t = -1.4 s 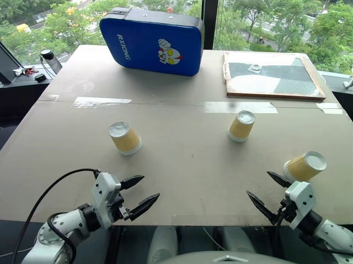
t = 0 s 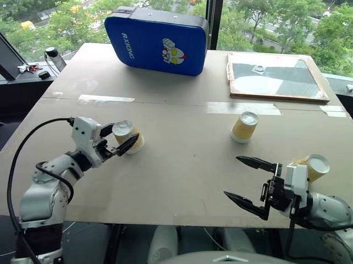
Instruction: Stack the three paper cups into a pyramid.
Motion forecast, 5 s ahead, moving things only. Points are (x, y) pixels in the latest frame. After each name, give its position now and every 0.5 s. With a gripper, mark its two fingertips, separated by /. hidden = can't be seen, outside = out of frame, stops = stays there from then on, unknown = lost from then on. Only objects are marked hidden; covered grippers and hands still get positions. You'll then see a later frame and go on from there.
yellow paper cup: (129, 137) (151, 137) (174, 137) (188, 136) (185, 136) stops
yellow paper cup: (244, 128) (244, 128) (244, 128) (244, 127) (243, 127) (242, 127) (242, 126) (242, 125) (220, 137) (208, 138) (205, 140)
left gripper: (121, 124)/(139, 133) (145, 124)/(158, 134) (173, 123)/(181, 135) (188, 123)/(194, 138) (183, 128)/(190, 148) (179, 134)/(186, 158) (172, 140)/(180, 165) (167, 144)/(176, 169) (141, 156)/(147, 183) (132, 161)/(139, 188) (130, 159)/(137, 186)
right gripper: (236, 157)/(223, 191) (243, 162)/(227, 193) (251, 167)/(232, 194) (258, 165)/(236, 188) (263, 141)/(240, 160) (269, 118)/(244, 131) (260, 115)/(239, 124) (253, 113)/(237, 119) (227, 122)/(213, 134) (213, 123)/(201, 137) (215, 122)/(200, 143)

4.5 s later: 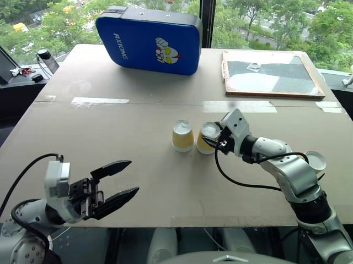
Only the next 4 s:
yellow paper cup: (304, 168) (304, 168) (304, 168) (304, 168) (289, 152) (252, 114) (199, 116) (195, 119) (194, 120)
left gripper: (132, 161)/(139, 188) (130, 159)/(137, 186) (163, 151)/(162, 181) (167, 154)/(163, 183) (163, 151)/(161, 179) (149, 147)/(153, 170) (125, 157)/(135, 178) (120, 156)/(131, 177) (109, 148)/(120, 168)
right gripper: (213, 123)/(201, 137) (215, 122)/(200, 143) (297, 122)/(271, 138) (309, 146)/(290, 152) (298, 140)/(281, 146) (261, 100)/(243, 113) (203, 97)/(190, 117) (199, 100)/(185, 124) (218, 101)/(204, 125)

